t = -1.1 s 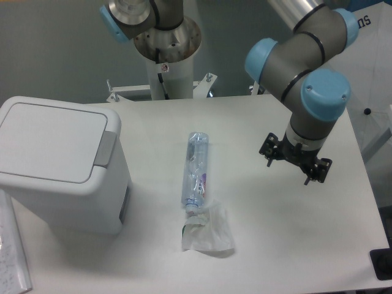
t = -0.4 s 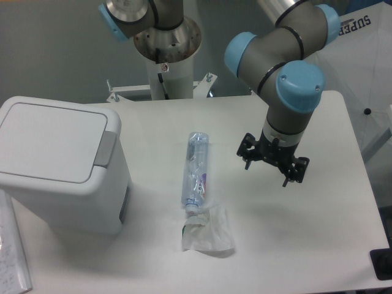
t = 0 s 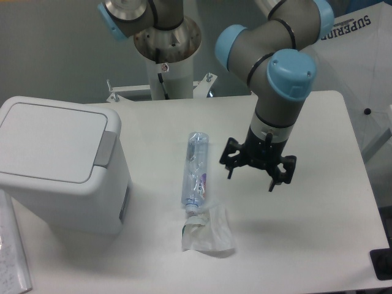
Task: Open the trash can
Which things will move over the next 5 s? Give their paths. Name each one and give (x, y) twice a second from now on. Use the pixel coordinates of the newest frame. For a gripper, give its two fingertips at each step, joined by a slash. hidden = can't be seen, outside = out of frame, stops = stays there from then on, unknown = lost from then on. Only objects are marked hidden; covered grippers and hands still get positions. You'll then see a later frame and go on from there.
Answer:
white trash can lid: (51, 142) (51, 142) (51, 142) (51, 142) (51, 142) (51, 142) (51, 142) (51, 142) (51, 142) (37, 133) (12, 117)
gripper: (271, 188)/(233, 176) (241, 194)/(201, 187) (212, 190)/(170, 181) (176, 163)/(130, 149) (147, 165)/(104, 148) (148, 169)/(105, 152) (148, 170)/(105, 154) (147, 172)/(104, 156) stops

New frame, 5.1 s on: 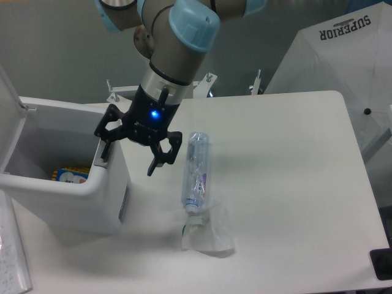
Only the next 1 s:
gripper: (147, 173)/(105, 157) (174, 175)/(130, 161) (263, 177)/(220, 168)

